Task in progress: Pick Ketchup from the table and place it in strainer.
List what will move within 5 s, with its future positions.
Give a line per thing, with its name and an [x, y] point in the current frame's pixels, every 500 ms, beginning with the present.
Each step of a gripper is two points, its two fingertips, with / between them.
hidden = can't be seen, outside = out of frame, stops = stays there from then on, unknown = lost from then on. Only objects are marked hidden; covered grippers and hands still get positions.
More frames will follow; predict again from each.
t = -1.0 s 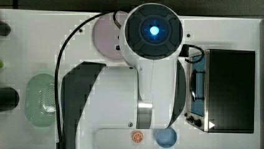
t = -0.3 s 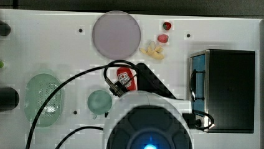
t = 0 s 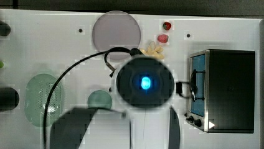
red ketchup bottle: hidden [126, 79] [126, 79] [126, 79] [126, 79] [126, 78] [121, 75] [112, 68] [91, 70] [65, 77] [38, 85]
gripper: [142, 101]/[122, 82] [142, 89]/[121, 83] [142, 78]/[122, 79] [139, 79]/[121, 81] [135, 88]/[120, 90] [135, 85]/[123, 87] [137, 86]/[123, 88] [133, 78]/[115, 79] [87, 88]/[69, 88] [52, 98]/[35, 98] [43, 96]/[26, 95]

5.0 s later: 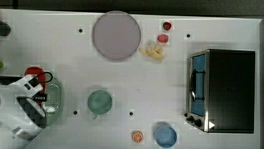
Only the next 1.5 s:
red ketchup bottle: [36, 86] [42, 90] [46, 95] [49, 98]
gripper: [42, 96]/[26, 95] [52, 102]/[32, 100] [54, 94]/[32, 91] [87, 83]/[64, 72]

